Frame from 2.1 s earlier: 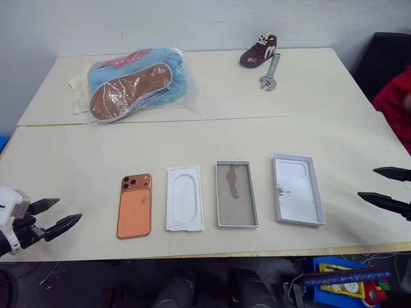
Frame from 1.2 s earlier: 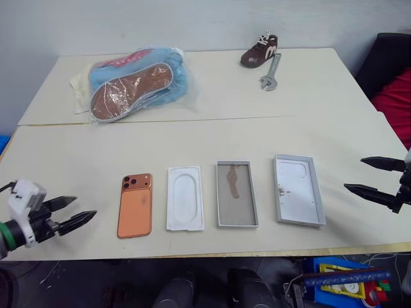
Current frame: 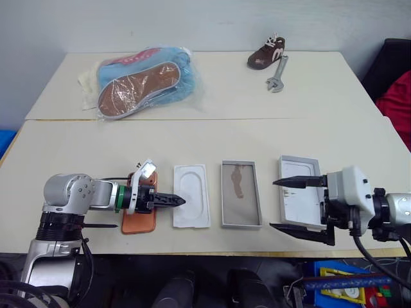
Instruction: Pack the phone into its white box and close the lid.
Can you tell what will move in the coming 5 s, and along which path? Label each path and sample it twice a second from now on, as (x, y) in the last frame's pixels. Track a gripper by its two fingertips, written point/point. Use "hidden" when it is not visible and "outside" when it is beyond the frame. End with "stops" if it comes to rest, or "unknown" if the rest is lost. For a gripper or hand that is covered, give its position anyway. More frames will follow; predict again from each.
orange phone: (140, 202) (138, 203) (134, 204) (132, 205) (132, 205) (132, 205) (130, 206) (130, 205) (130, 206) (127, 208) (127, 209)
white insert tray: (191, 196) (192, 190) (190, 185) (209, 186) (230, 188) (232, 189) (230, 189) stops
box base with gray interior: (241, 194) (239, 193) (233, 192) (231, 191) (231, 192) (230, 192) stops
white box lid with phone picture: (302, 192) (300, 190) (295, 188) (293, 187) (293, 187) (292, 186) (290, 185) (292, 186) (291, 186) (289, 185) (288, 185)
left gripper: (182, 202)/(186, 201) (179, 197)/(182, 196) (173, 191)/(176, 190) (191, 190)/(194, 189) (213, 189)/(215, 188) (213, 186)/(217, 185) (205, 173)/(211, 172) (186, 177)/(191, 203) (188, 181)/(191, 211) (153, 199)/(156, 215) (110, 221)/(115, 218)
right gripper: (272, 183)/(269, 224) (256, 200)/(254, 227) (238, 215)/(237, 225) (239, 218)/(239, 226) (261, 207)/(260, 230) (262, 196)/(260, 216) (242, 179)/(240, 194) (219, 178)/(220, 180) (221, 176)/(221, 178) (204, 185)/(205, 187) (173, 199)/(174, 202)

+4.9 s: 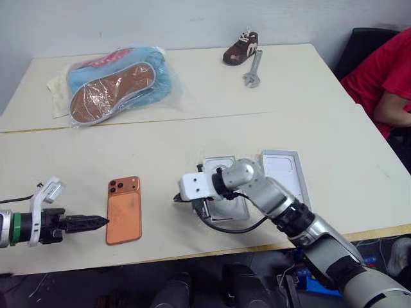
orange phone: (124, 210) (137, 208) (148, 209) (157, 209) (167, 211) (222, 187) (234, 189) (232, 189) (234, 187) (236, 189) (239, 190)
white insert tray: (226, 188) (232, 190) (234, 193) (233, 194) (229, 194) (232, 189) (236, 191) (236, 191) (238, 191) stops
box base with gray interior: (226, 189) (232, 192) (234, 195) (233, 196) (229, 195) (232, 191) (236, 193) (236, 193) (238, 193) stops
white box lid with phone picture: (286, 184) (292, 188) (294, 192) (293, 192) (290, 188) (291, 187) (297, 189) (297, 189) (299, 189) stops
left gripper: (105, 223)/(110, 221) (129, 215)/(135, 212) (149, 211)/(155, 209) (166, 209)/(171, 207) (172, 211)/(175, 209) (227, 188)/(231, 186) (238, 191)/(242, 190) (237, 193)/(250, 189) (232, 196)/(249, 196) (208, 183)/(217, 197) (184, 171)/(186, 197)
right gripper: (173, 198)/(174, 201) (172, 202)/(173, 204) (170, 203)/(171, 206) (177, 196)/(177, 198) (196, 175)/(197, 177) (265, 178)/(258, 213) (276, 175)/(263, 205) (275, 178)/(261, 207) (271, 177)/(257, 206) (282, 177)/(263, 199) (292, 177)/(269, 193)

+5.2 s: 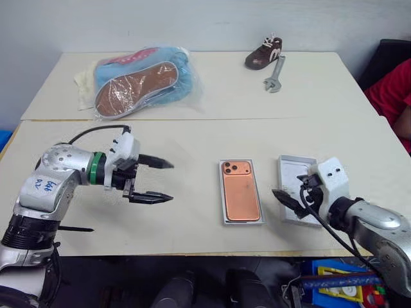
orange phone: (240, 191) (236, 190) (230, 189) (225, 190) hidden hidden hidden hidden hidden hidden hidden
white insert tray: (241, 192) (237, 191) (230, 191) (226, 191) hidden hidden hidden hidden hidden hidden hidden
box base with gray interior: (241, 193) (237, 192) (230, 191) (226, 191) (227, 191) (230, 191) (233, 191) (240, 192) (244, 193) (248, 193) (251, 194)
white box lid with phone picture: (302, 191) (297, 185) (233, 175) (188, 179) (198, 186) (221, 188) (231, 189) (240, 190) (245, 191) (249, 191) (251, 192)
left gripper: (174, 166)/(173, 198) (183, 164)/(184, 198) (173, 163)/(176, 193) (162, 169)/(166, 192) (176, 173)/(180, 188) (208, 171)/(210, 177) (210, 171)/(212, 173) (216, 174)/(217, 176) (223, 176)/(225, 179) (228, 178)/(230, 180) (237, 180)/(239, 183)
right gripper: (297, 177)/(272, 190) (285, 183)/(274, 185) (224, 175)/(224, 177) (182, 173)/(186, 177) (200, 182)/(202, 187) (239, 192)/(237, 197) (243, 200)/(242, 203) (242, 201)/(242, 204) (251, 205)/(250, 207) (258, 202)/(257, 204) (260, 198)/(260, 200)

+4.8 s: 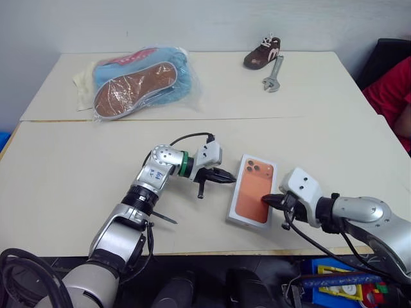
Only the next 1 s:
box base with gray interior: (252, 193) (248, 195) (241, 194)
white box lid with phone picture: (253, 191) (248, 193) (242, 192)
left gripper: (235, 178)/(236, 181) (242, 184)/(243, 187) (202, 160)/(202, 177)
right gripper: (262, 197)/(261, 200) (257, 199)/(256, 201) (281, 193)/(277, 210)

